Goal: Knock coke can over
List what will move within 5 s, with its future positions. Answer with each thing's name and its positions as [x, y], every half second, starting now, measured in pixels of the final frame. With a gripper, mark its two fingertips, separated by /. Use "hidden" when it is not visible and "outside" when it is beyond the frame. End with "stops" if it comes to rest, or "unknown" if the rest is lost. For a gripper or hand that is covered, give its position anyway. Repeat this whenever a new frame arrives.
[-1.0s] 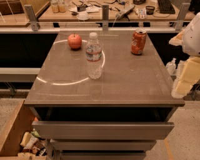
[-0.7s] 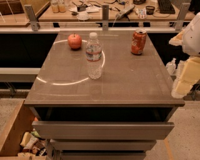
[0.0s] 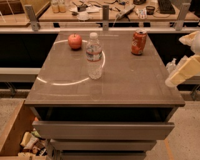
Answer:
red coke can: [138, 42] [138, 42] [138, 42] [138, 42] [138, 42] [138, 42] [138, 42] [138, 40] [135, 36] [135, 20] [133, 17]
robot gripper: [167, 84]/[180, 39] [157, 67]/[177, 34] [150, 57]/[175, 30] [148, 57]/[174, 31] [141, 54]/[170, 33] [137, 51]/[157, 35] [133, 48]/[145, 36] [130, 45]/[136, 36] [130, 41]/[134, 32] [131, 28]/[134, 15] [130, 26]/[132, 12]

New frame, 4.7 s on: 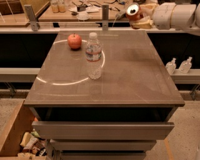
red coke can: [134, 16] [133, 18] [130, 20] [127, 25] [125, 31] [128, 39] [130, 46] [127, 53] [125, 58] [123, 62] [122, 66]
robot gripper: [131, 24]/[134, 11] [130, 26]/[131, 12] [129, 29]/[128, 14] [128, 34]/[124, 17] [129, 39]/[120, 22] [134, 45]/[123, 32] [136, 52]/[124, 40] [134, 59]/[121, 47] [131, 64]/[119, 52] [131, 68]/[117, 53] [137, 73]/[113, 48]

